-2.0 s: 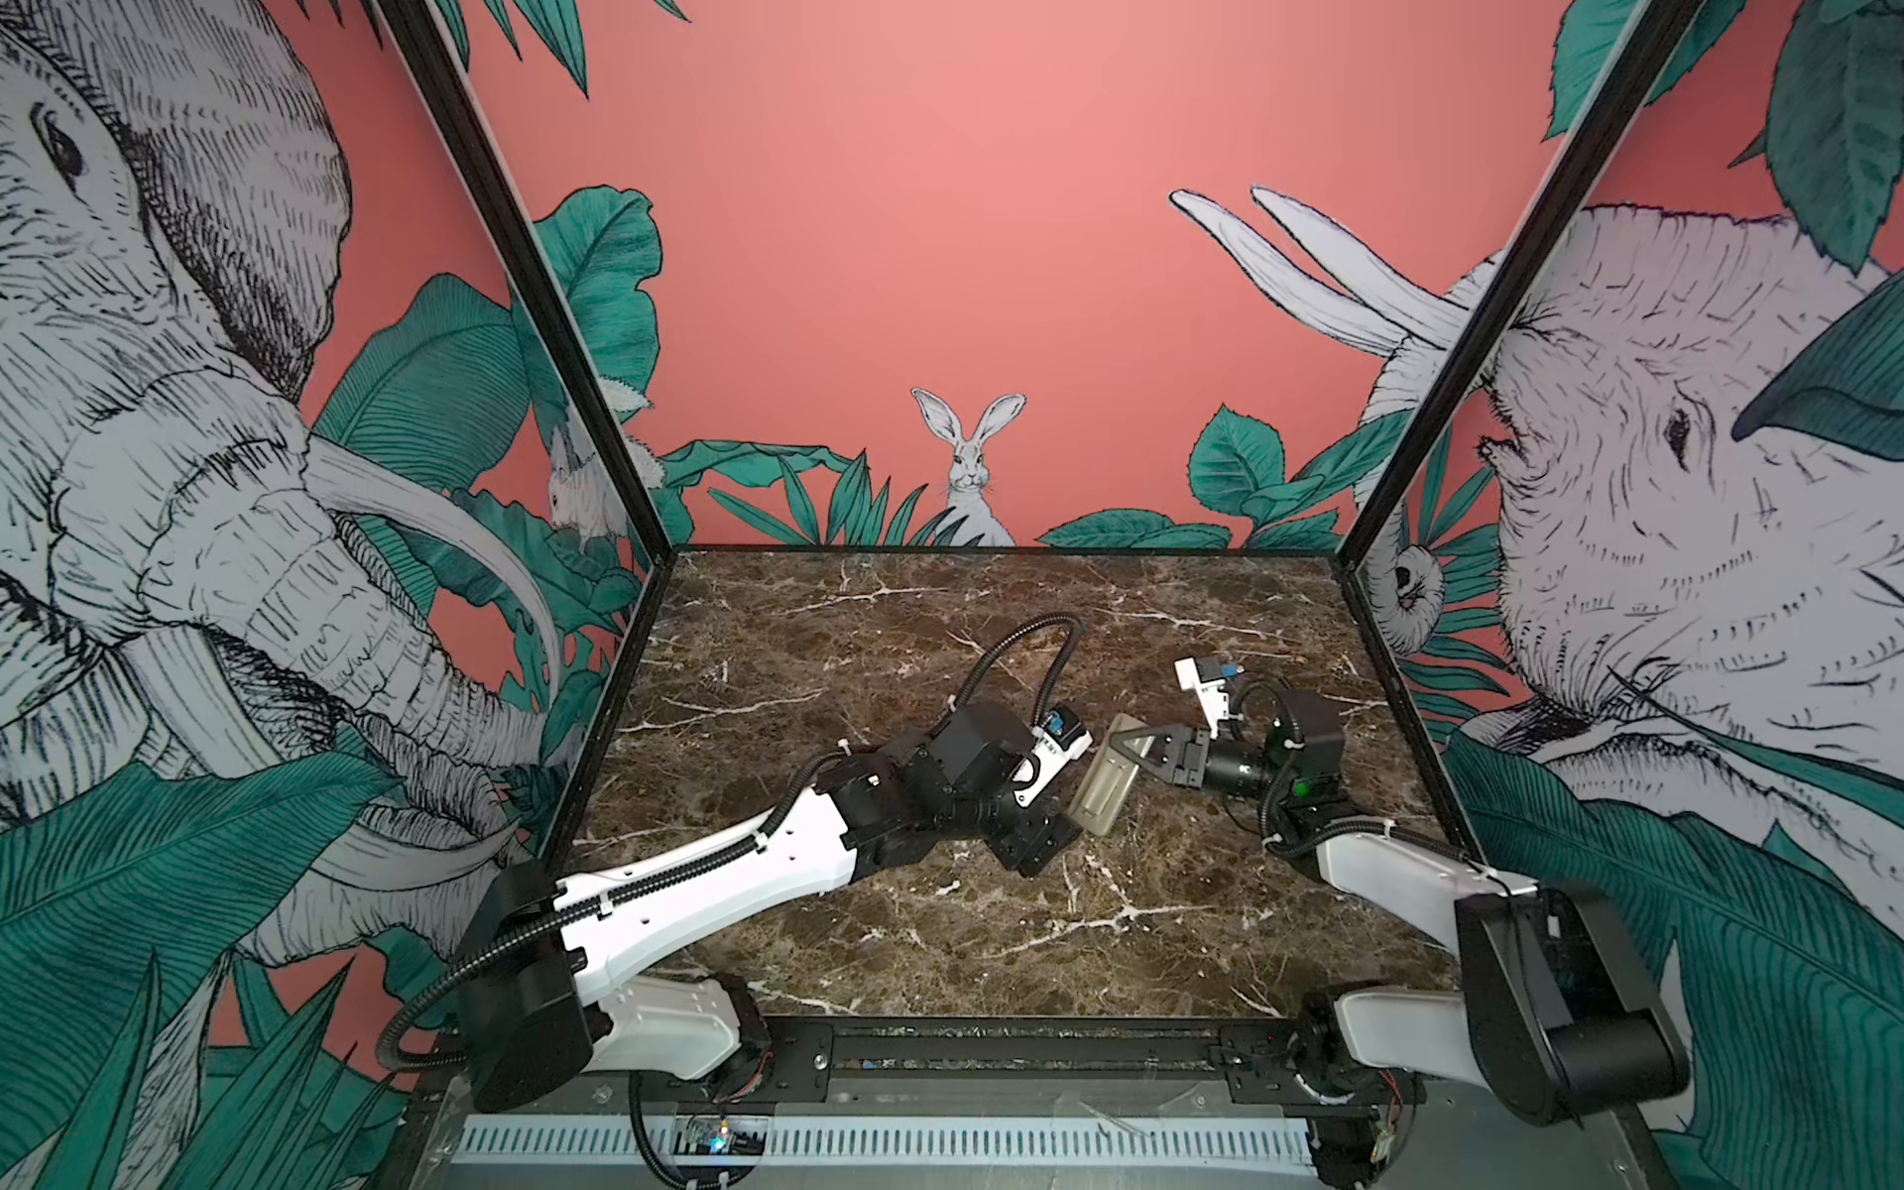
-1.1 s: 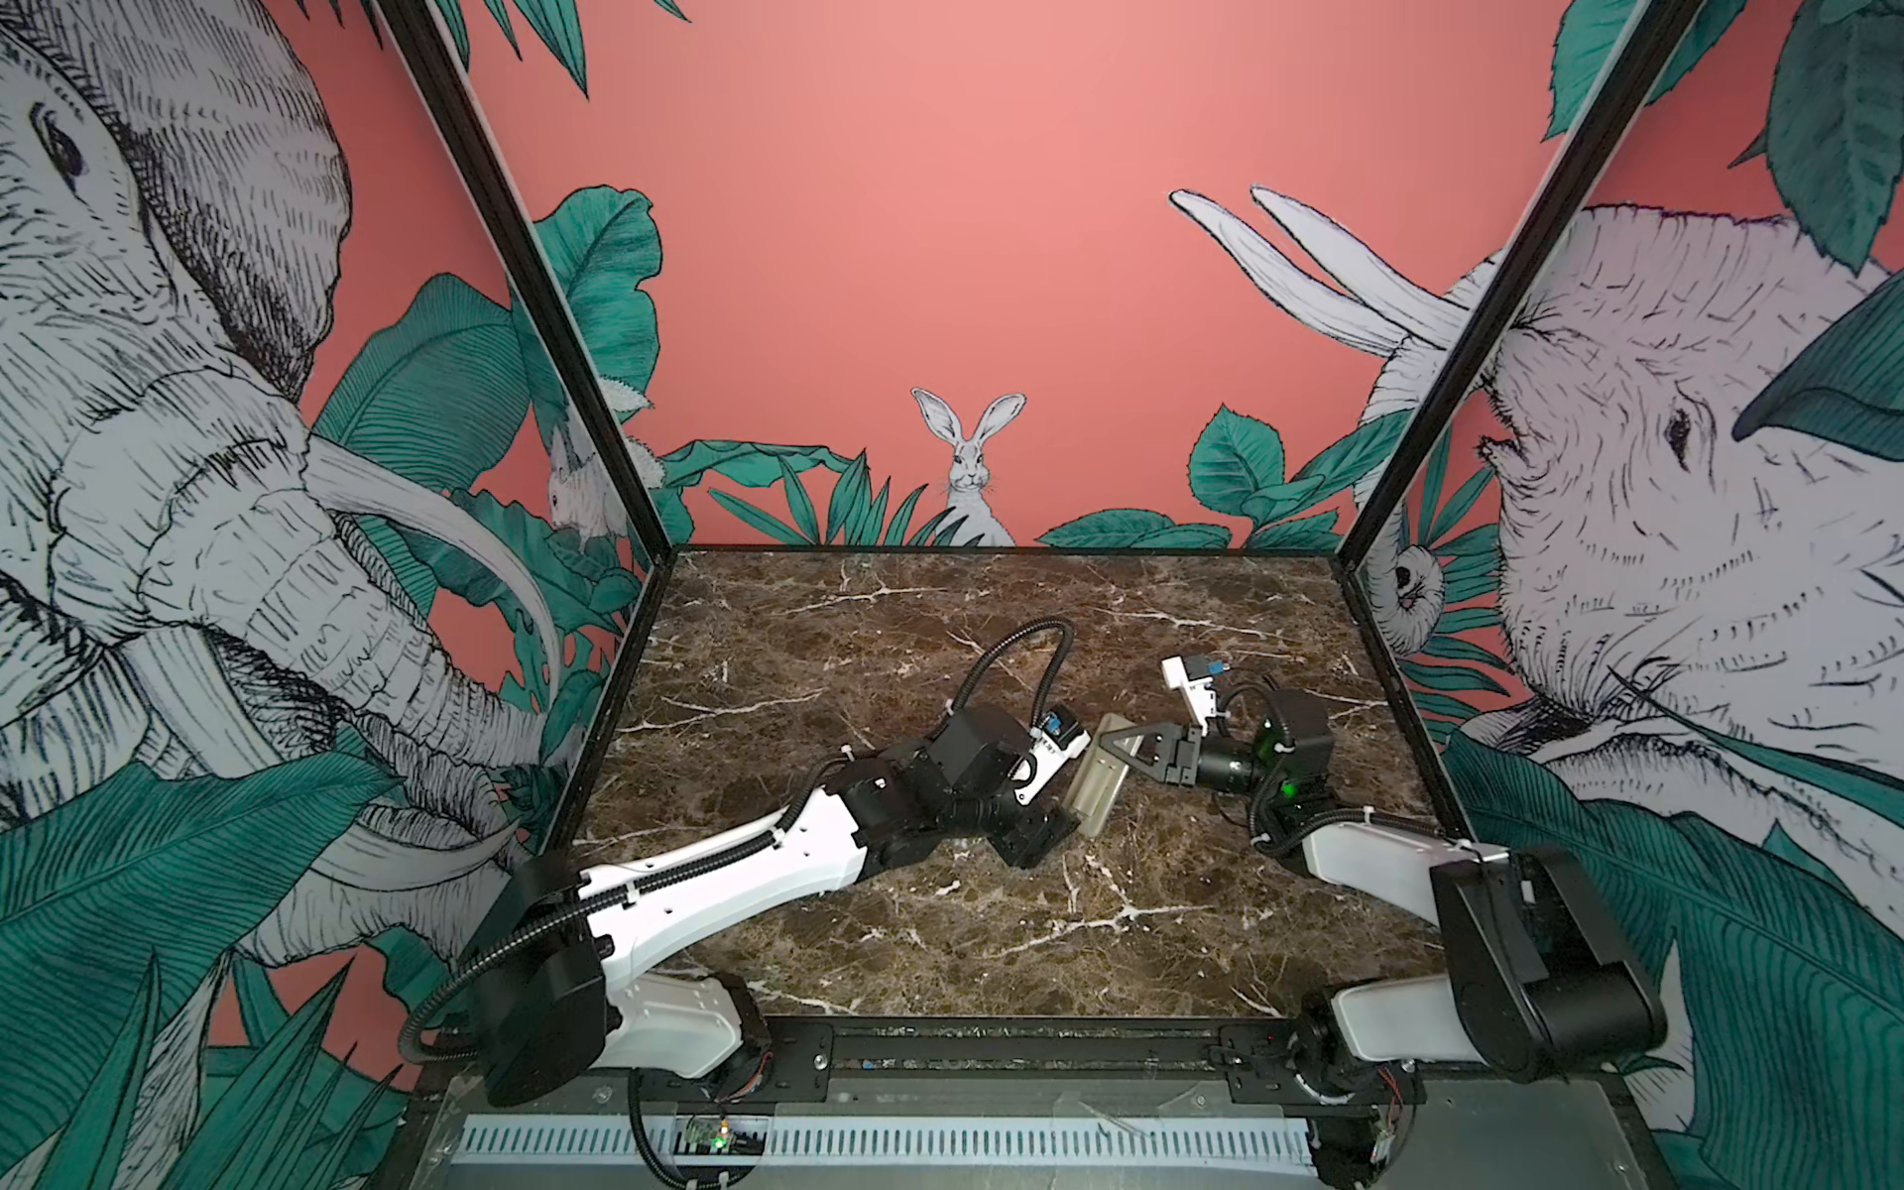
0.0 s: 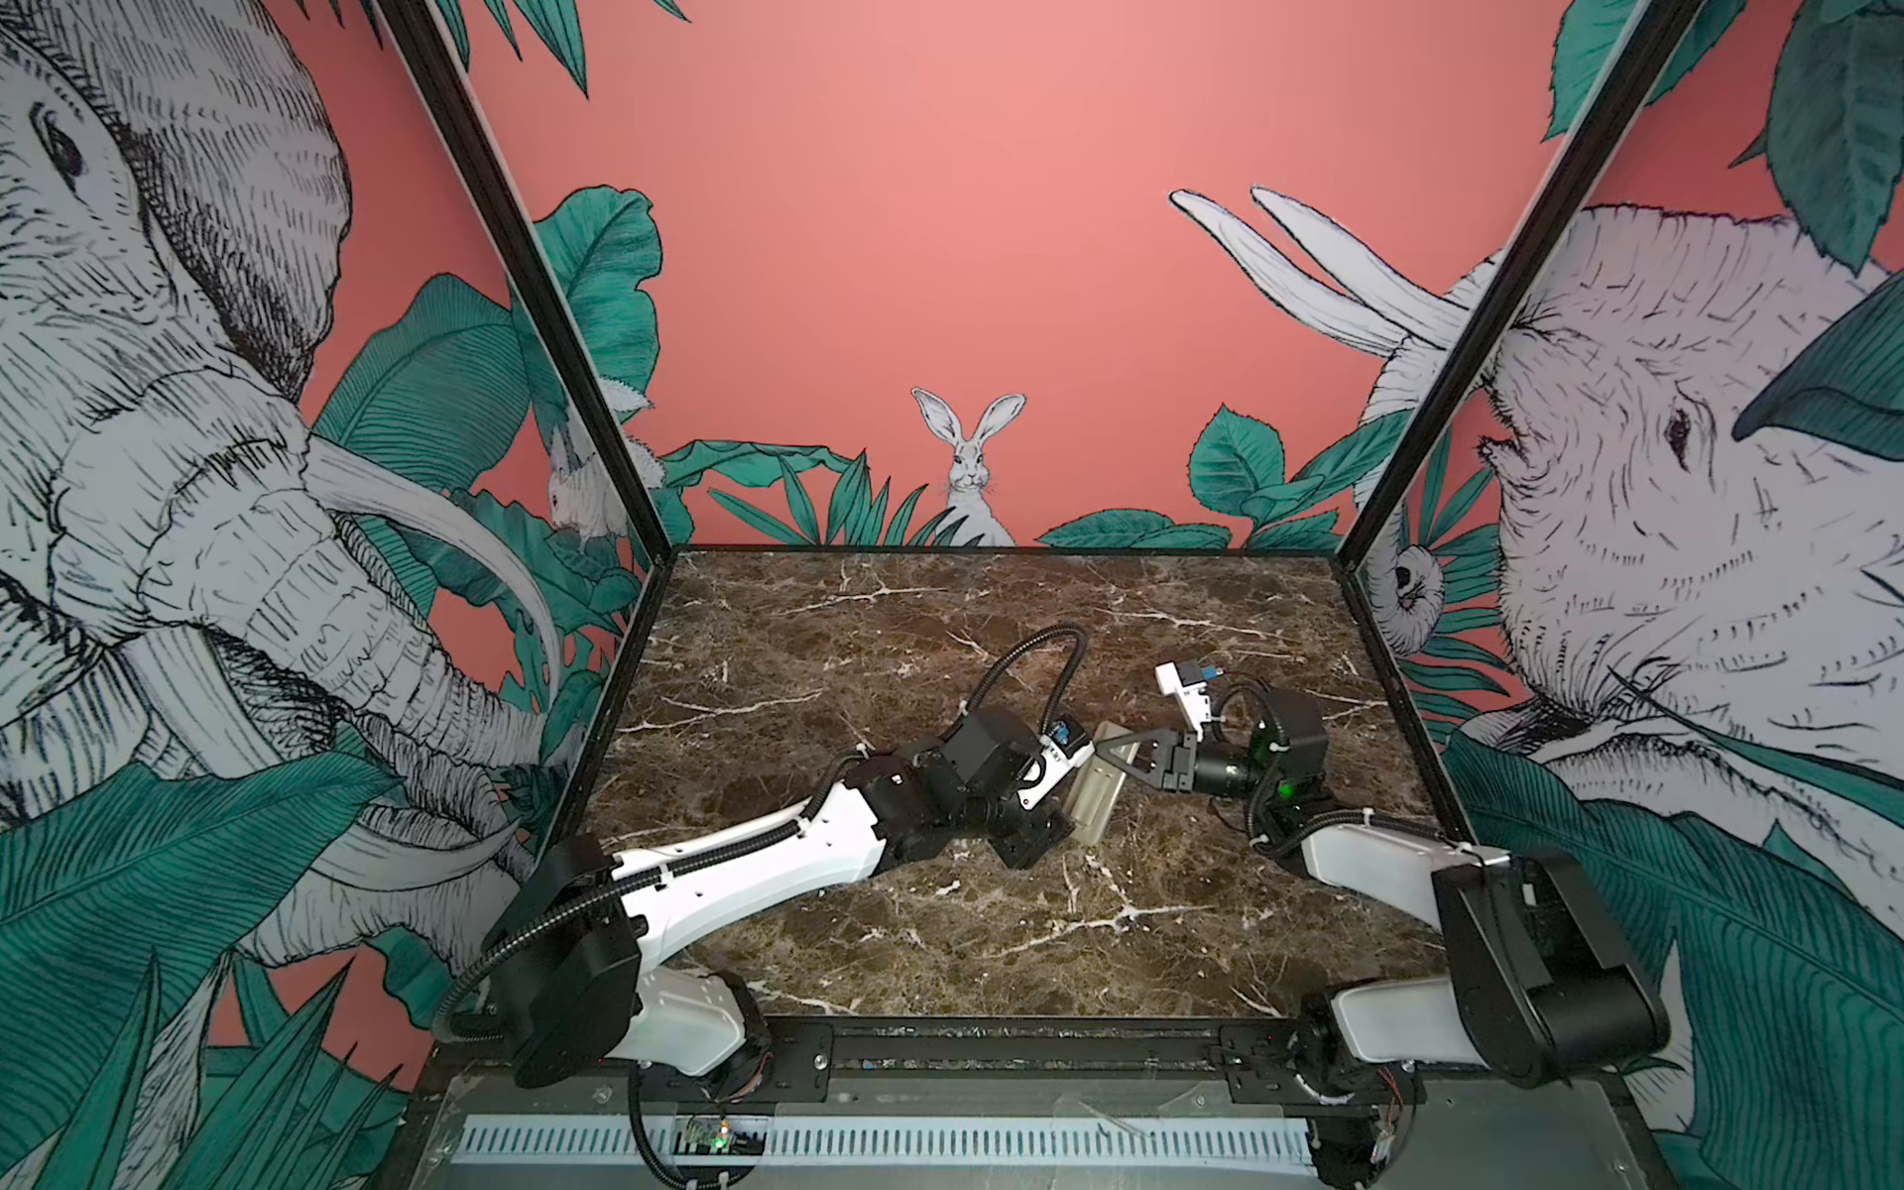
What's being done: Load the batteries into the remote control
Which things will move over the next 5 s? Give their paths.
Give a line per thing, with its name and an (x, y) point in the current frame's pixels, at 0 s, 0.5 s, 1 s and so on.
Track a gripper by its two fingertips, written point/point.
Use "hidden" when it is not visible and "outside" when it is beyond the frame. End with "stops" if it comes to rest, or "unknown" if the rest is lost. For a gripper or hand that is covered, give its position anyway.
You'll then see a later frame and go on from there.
left gripper: (1062, 836)/(1074, 821) (1063, 842)/(1075, 827) (1062, 842)/(1074, 827) (1063, 843)/(1075, 828) (1065, 844)/(1076, 830) (1068, 840)/(1080, 825) (1073, 833)/(1084, 817) (1076, 832)/(1088, 814) (1075, 826)/(1086, 808) (1077, 820)/(1086, 799) (1078, 809)/(1090, 785)

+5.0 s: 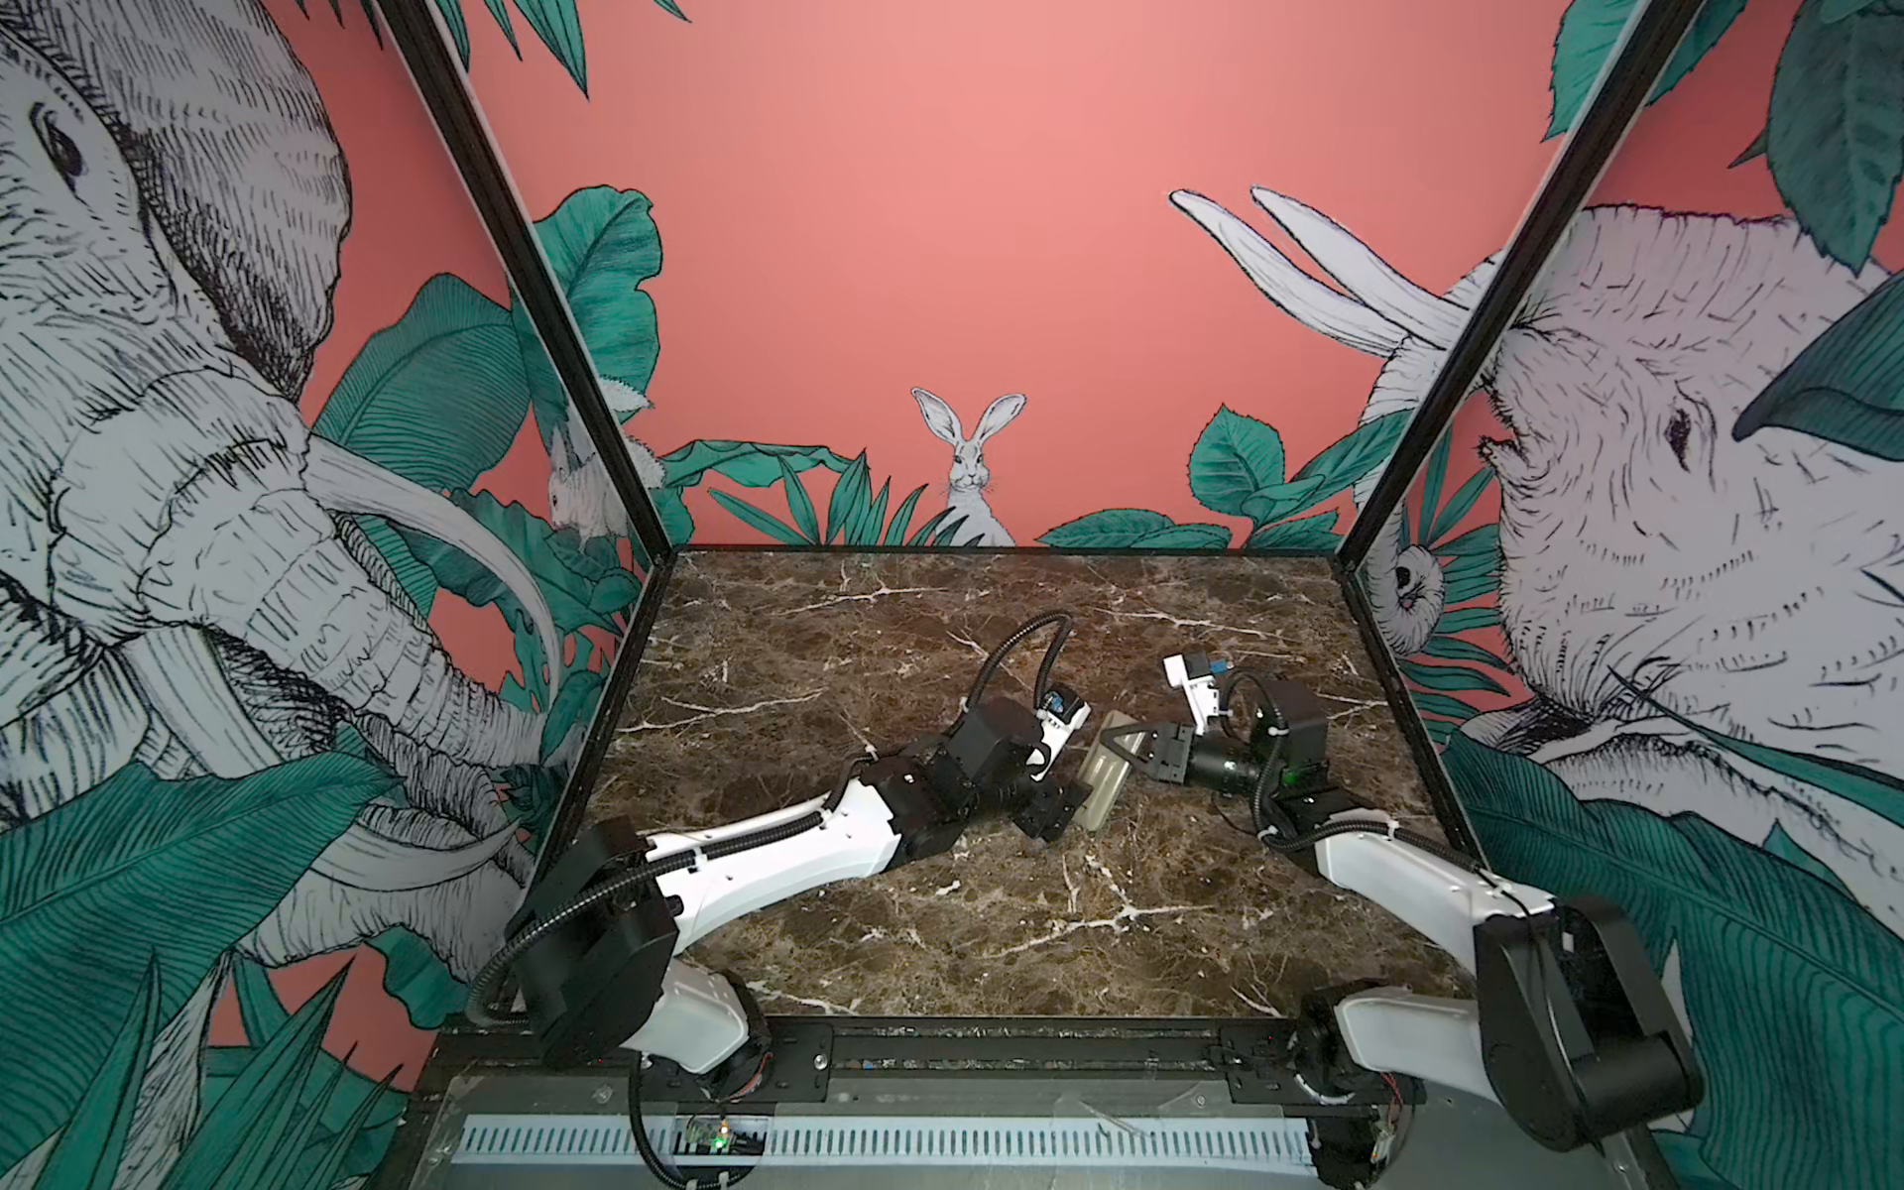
white remote control: (1104, 771) (1108, 760) (1110, 755) (1110, 753) (1110, 753) (1080, 738) (1098, 738) (1114, 735) (1119, 738) (1119, 740) (1125, 757)
left gripper: (1077, 809)/(1089, 785) (1093, 809)/(1104, 784) (1106, 808)/(1115, 781) (1104, 805)/(1113, 779) (1104, 803)/(1113, 779) (1080, 797)/(1086, 771) (1098, 800)/(1095, 779) (1110, 801)/(1107, 779) (1113, 803)/(1110, 779) (1116, 806)/(1109, 779) (1075, 806)/(1071, 777)

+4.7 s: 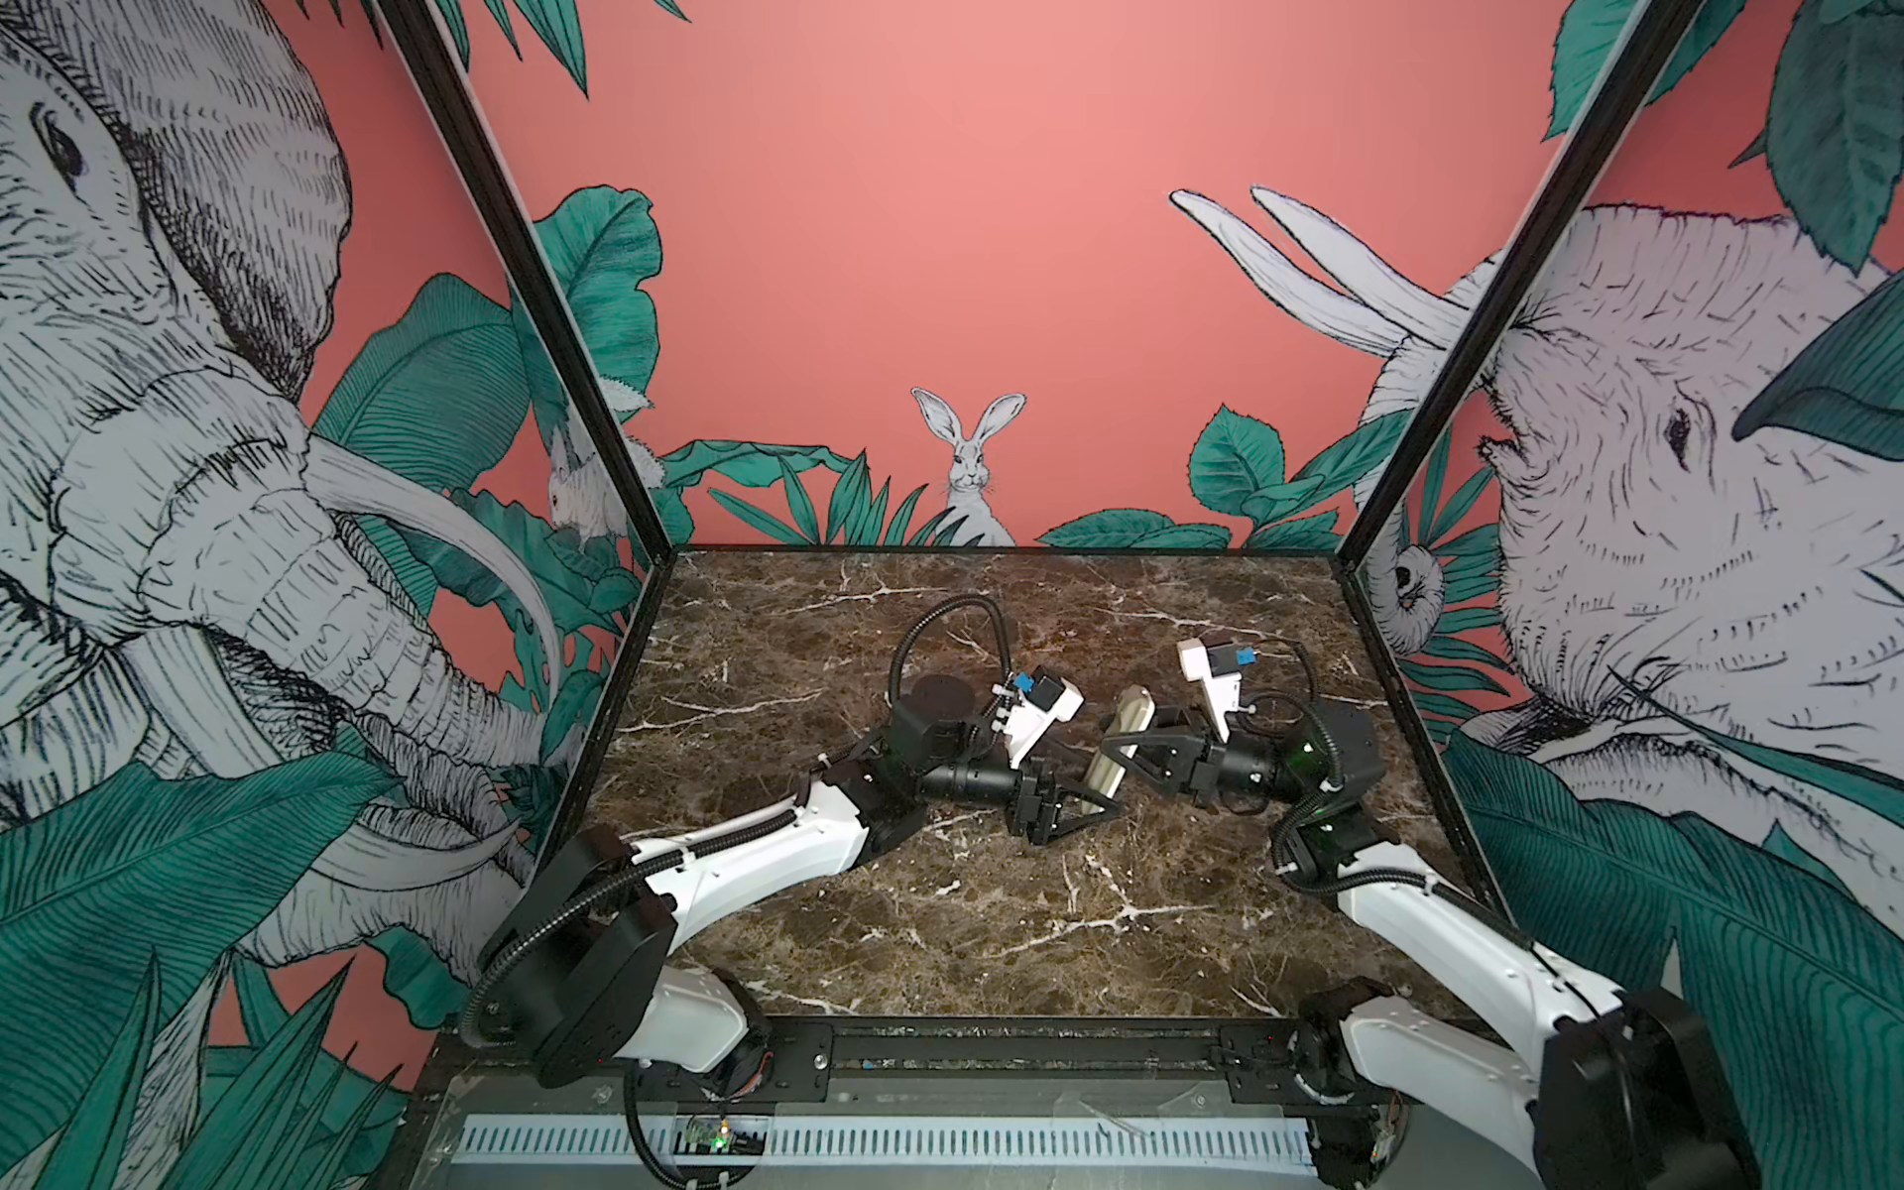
white remote control: (1119, 744) (1130, 768) (1143, 792) (1150, 809) (1147, 810) stops
left gripper: (1119, 812)/(1107, 779) (1036, 801)/(1040, 775) (1010, 811)/(1019, 791) (1010, 826)/(1019, 808) (1009, 831)/(1016, 813) (1017, 826)/(1023, 806) (981, 780)/(978, 759) (910, 711)/(893, 690) (854, 711)/(835, 695) (804, 710)/(783, 700) (786, 709)/(763, 706)
right gripper: (1098, 744)/(1125, 732) (1102, 755)/(1129, 747) (1115, 773)/(1138, 764) (1125, 788)/(1147, 776) (1121, 791)/(1147, 778) (1115, 782)/(1144, 764) (1145, 775)/(1164, 750) (1199, 773)/(1199, 741) (1205, 765)/(1209, 736) (1213, 754)/(1220, 728) (1220, 738)/(1232, 714)

